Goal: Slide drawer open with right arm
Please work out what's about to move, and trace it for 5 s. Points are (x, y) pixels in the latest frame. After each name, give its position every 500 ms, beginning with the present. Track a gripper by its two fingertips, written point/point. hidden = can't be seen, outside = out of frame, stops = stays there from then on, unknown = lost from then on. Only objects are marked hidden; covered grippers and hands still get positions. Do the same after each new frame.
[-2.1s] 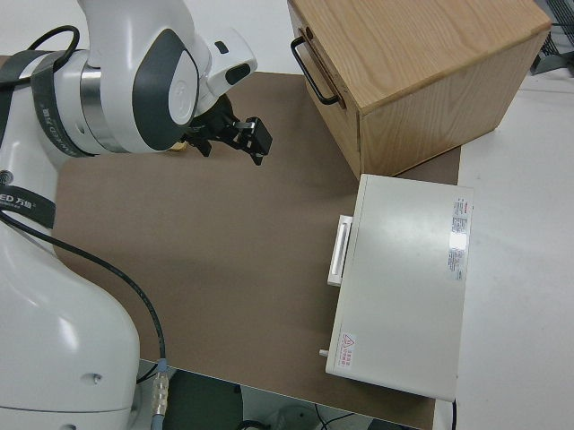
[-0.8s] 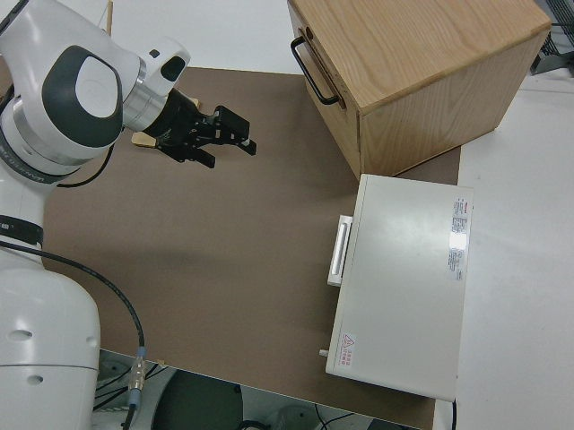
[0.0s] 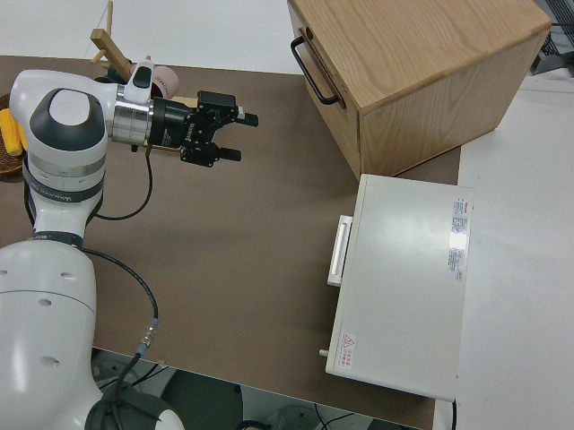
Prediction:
wooden drawer with black handle: (386, 48) (386, 48) (386, 48) (386, 48) (386, 48) (386, 48) (385, 49) (384, 49) (376, 53) (357, 61) (337, 69)
black two-finger gripper: (257, 121)/(240, 156) (251, 101)/(246, 142) (272, 80)/(271, 122) (289, 73)/(287, 112) (300, 71)/(297, 108) (309, 66)/(306, 103) (316, 66)/(313, 97) (318, 73)/(317, 90) (311, 81)/(312, 90) (290, 90)/(291, 99) (269, 99)/(271, 107)

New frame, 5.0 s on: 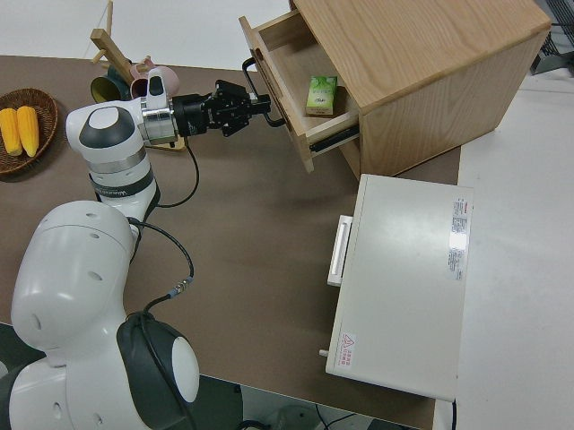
wooden drawer with black handle: (337, 69) (328, 73) (307, 83) (285, 92) (263, 102) stops
small green packet: (321, 96) (313, 99) (292, 109) (270, 119) (248, 129) stops
black two-finger gripper: (269, 99)/(271, 107) (260, 103)/(262, 112) (238, 113)/(240, 122) (216, 124)/(217, 133) (194, 135)/(195, 143) (187, 127)/(188, 147) (180, 118)/(182, 150) (168, 135)/(167, 163) (154, 155)/(151, 177) (163, 151)/(150, 167) (170, 153)/(151, 155)

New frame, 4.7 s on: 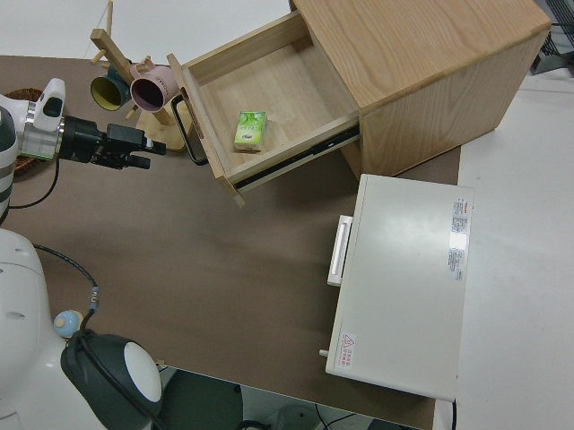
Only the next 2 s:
black two-finger gripper: (166, 150)/(150, 164) (172, 154)/(152, 151) (196, 157)/(166, 148) (225, 159)/(182, 148) (249, 160)/(196, 148)

